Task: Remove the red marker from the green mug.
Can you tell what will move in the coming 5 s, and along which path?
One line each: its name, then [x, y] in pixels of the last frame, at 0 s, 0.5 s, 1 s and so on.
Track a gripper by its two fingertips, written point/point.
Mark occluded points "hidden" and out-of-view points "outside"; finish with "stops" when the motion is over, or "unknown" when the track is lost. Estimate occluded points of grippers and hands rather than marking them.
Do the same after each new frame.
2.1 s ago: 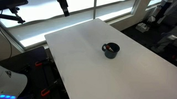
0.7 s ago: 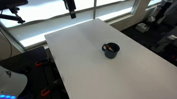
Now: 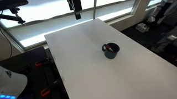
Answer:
gripper: [79, 18]/[73, 10] [91, 18]/[82, 11] [97, 19]/[87, 12] [100, 24]/[90, 17] [106, 31]/[96, 23] [112, 31]/[100, 25] [111, 33]/[100, 27] [112, 33]/[100, 27] [113, 39]/[102, 32] [113, 40]/[102, 33] [114, 43]/[104, 36]

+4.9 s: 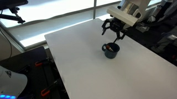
red marker: [111, 50] [111, 50] [111, 50] [111, 50] [111, 50] [111, 49] [111, 49] [112, 47] [113, 46] [115, 44] [120, 41]
gripper: [114, 42]/[103, 35] [114, 45]/[104, 39] [114, 45]/[104, 39] [114, 47]/[105, 41] [114, 48]/[105, 42] [113, 49]/[104, 43] [110, 48]/[107, 46] [110, 48]/[108, 47] [110, 48]/[109, 47] [114, 46]/[112, 45] [122, 40]/[120, 39]

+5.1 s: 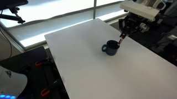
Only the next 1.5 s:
red marker: [121, 40] [117, 47] [113, 54] [110, 60]
gripper: [123, 38]/[121, 37] [125, 40]/[123, 39] [120, 51]/[118, 50] [109, 56]/[108, 55]

